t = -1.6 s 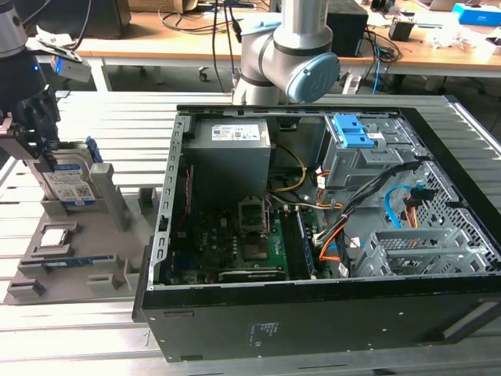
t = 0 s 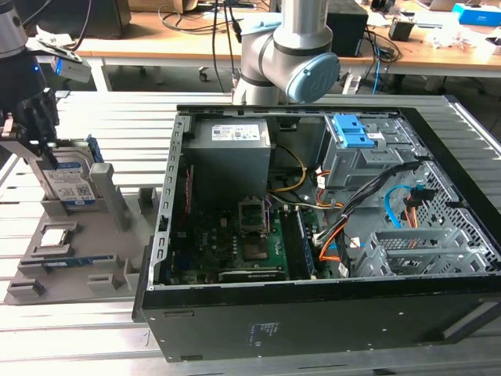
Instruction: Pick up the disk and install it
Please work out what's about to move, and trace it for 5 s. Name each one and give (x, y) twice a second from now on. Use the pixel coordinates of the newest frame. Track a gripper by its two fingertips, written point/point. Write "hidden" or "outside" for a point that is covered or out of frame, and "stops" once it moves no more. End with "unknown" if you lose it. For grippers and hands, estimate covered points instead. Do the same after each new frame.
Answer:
hard disk in blue caddy: (68, 176) (68, 178) (68, 178) (68, 178) (68, 178) (67, 176) (63, 169) (61, 165) (59, 162) (58, 160) (57, 158)
gripper: (61, 176)/(57, 187) (60, 178)/(56, 189) (60, 178)/(56, 190) (60, 178)/(56, 190) (60, 178)/(56, 190) (59, 177)/(55, 188) (55, 169)/(50, 180) (52, 165)/(48, 177) (51, 162)/(46, 174) (49, 159)/(44, 170) (47, 156)/(42, 168)

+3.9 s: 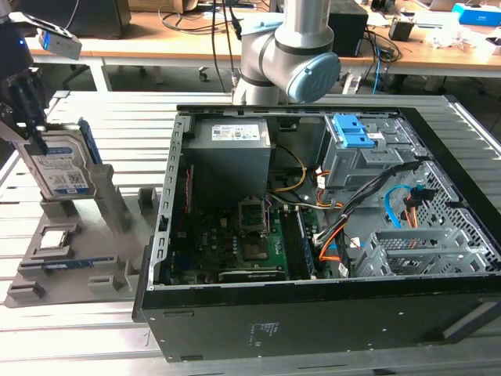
hard disk in blue caddy: (59, 163) (58, 161) (57, 158) (56, 156) (53, 153) (51, 149) (49, 146) (47, 142) (46, 138) (44, 134) (41, 127)
gripper: (51, 163)/(46, 174) (49, 159)/(44, 170) (48, 157)/(43, 168) (47, 155)/(42, 167) (45, 152)/(40, 164) (43, 148)/(37, 160) (40, 144)/(35, 156) (38, 140)/(32, 152) (36, 137)/(30, 148) (33, 132)/(27, 143) (29, 126)/(23, 137)

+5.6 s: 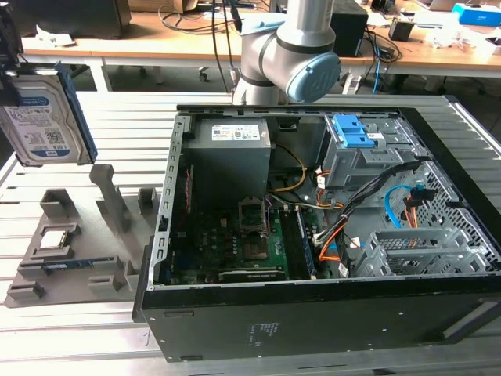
hard disk in blue caddy: (37, 118) (34, 113) (32, 107) (29, 101) (26, 95) (22, 88) (18, 80) (15, 72) (11, 65) (8, 59) (6, 53)
gripper: (25, 119)/(18, 130) (21, 112)/(14, 124) (18, 107)/(11, 118) (15, 101)/(7, 112) (11, 96)/(4, 107) (7, 88)/outside (2, 80)/outside outside outside outside outside

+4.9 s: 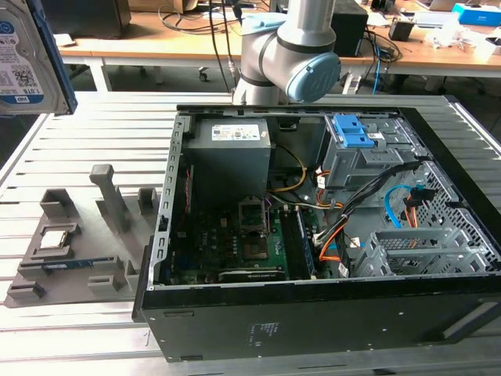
hard disk in blue caddy: (6, 54) (4, 49) (3, 46) (3, 46) (10, 46) (19, 46) (34, 46) (49, 46) (64, 46) (80, 46) (96, 46)
gripper: outside outside outside outside outside outside (12, 43)/(3, 52) (28, 41)/(21, 51) (44, 40)/(37, 50) (58, 40)/(52, 49) (78, 38)/(73, 48)

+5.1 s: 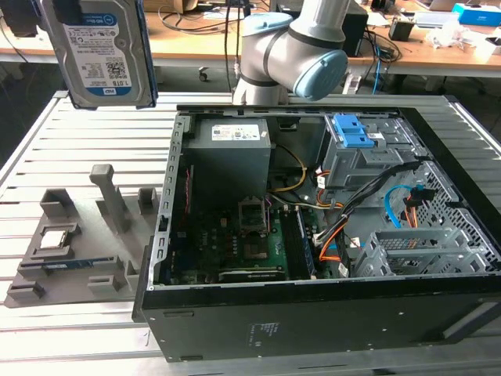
hard disk in blue caddy: (99, 46) (114, 46) (128, 46) (141, 46) (154, 46) (168, 46) (183, 45) (197, 45) (211, 45) (216, 43) (225, 43)
gripper: (82, 38)/(77, 47) (96, 37)/(92, 46) (110, 36)/(106, 45) (121, 36)/(118, 45) (137, 35)/(135, 44) (152, 34)/(151, 43) (176, 33)/(175, 41) (190, 32)/(190, 41) (193, 28)/(194, 37) (193, 27)/(194, 37) (204, 26)/(206, 36)

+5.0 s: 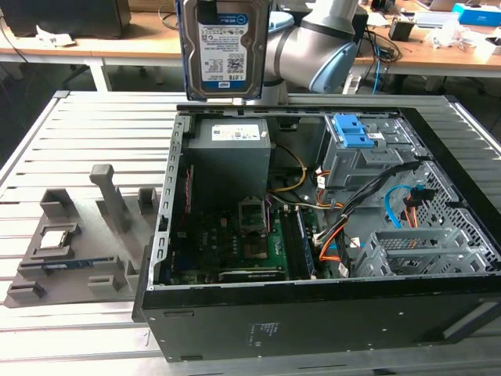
hard disk in blue caddy: (225, 43) (254, 44) (281, 44) (302, 44) (324, 44) (337, 44) (347, 45) (349, 48) (351, 51) (354, 56) (357, 61)
gripper: (204, 26)/(206, 36) (231, 25)/(234, 35) (259, 23)/(262, 33) (280, 22)/(284, 31) (299, 21)/(304, 30) (327, 19)/(333, 28) (328, 19)/(335, 28) (329, 21)/(336, 30) (332, 25)/(339, 35) (335, 30)/(343, 40) (339, 36)/(346, 46)

